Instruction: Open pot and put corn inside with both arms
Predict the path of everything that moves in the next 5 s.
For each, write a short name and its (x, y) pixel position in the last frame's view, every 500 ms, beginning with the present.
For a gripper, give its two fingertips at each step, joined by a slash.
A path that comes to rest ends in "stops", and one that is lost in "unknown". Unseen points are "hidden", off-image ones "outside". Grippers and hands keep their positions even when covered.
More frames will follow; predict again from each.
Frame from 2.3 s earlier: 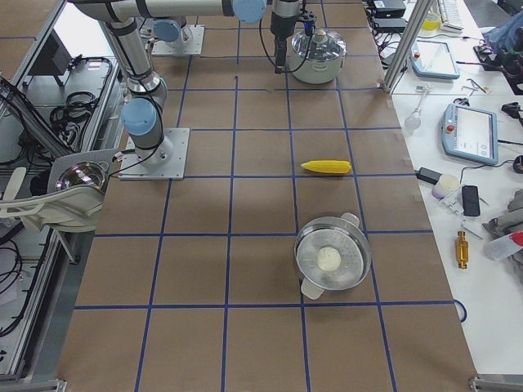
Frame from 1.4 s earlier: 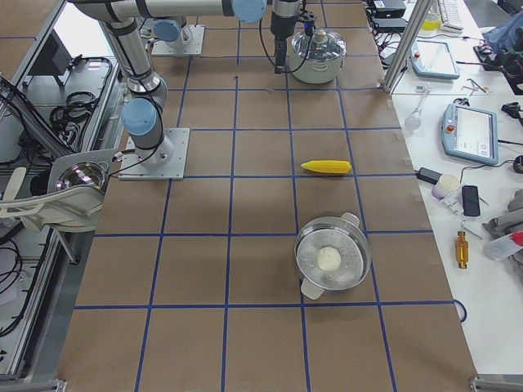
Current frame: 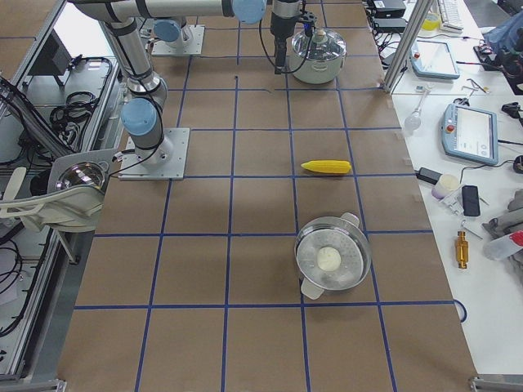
glass pot lid: (319, 43) (319, 43) (319, 43) (319, 43) (319, 43) (319, 43) (319, 43) (319, 41) (318, 34) (312, 16) (305, 5)
left gripper: (279, 73)/(279, 65) (279, 73)/(280, 66) (281, 77)/(282, 70) (284, 84)/(285, 76) (287, 91)/(288, 83) (295, 111)/(296, 103) (305, 136)/(306, 127) (313, 150)/(314, 142) (320, 163)/(320, 154) (322, 170)/(322, 160) (325, 166)/(325, 155)

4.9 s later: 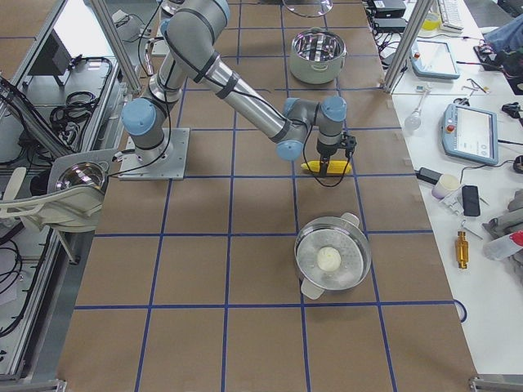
yellow corn cob: (327, 167) (333, 136) (339, 106) (341, 75) (323, 37) (321, 44) (320, 52) (320, 57) stops
glass pot lid: (307, 3) (299, 9) (290, 15) (283, 20) (283, 21) (282, 22) (282, 24) stops
left gripper: (323, 175)/(323, 164) (330, 144)/(330, 134) (337, 113)/(337, 104) (340, 81)/(340, 72) (321, 43)/(320, 35) (322, 47)/(321, 40) (324, 48)/(322, 42) (326, 45)/(324, 39) (313, 59)/(312, 51) (300, 72)/(299, 64) (290, 76)/(290, 68)

